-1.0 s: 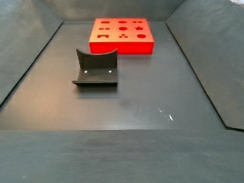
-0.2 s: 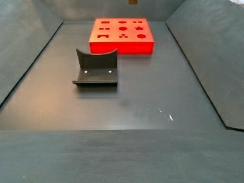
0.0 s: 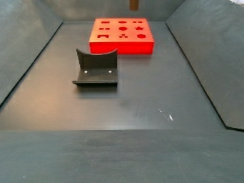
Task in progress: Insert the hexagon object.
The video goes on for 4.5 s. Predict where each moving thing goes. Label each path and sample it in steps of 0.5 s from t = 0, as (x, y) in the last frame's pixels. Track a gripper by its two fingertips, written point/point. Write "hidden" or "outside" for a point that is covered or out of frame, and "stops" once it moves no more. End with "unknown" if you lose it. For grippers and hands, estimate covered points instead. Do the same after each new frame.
brown hexagonal peg: (134, 4) (144, 11) (145, 15) (146, 17) (145, 19) (144, 21) (144, 22) (141, 25) (142, 28) (142, 35)
robot gripper: outside (139, 3)/(149, 3) (141, 10)/(151, 8) (141, 13)/(152, 11) (140, 15)/(150, 14) (140, 16)/(150, 15) (140, 18)/(149, 16) (136, 21)/(146, 20) (138, 24)/(148, 23) (138, 32)/(148, 30)

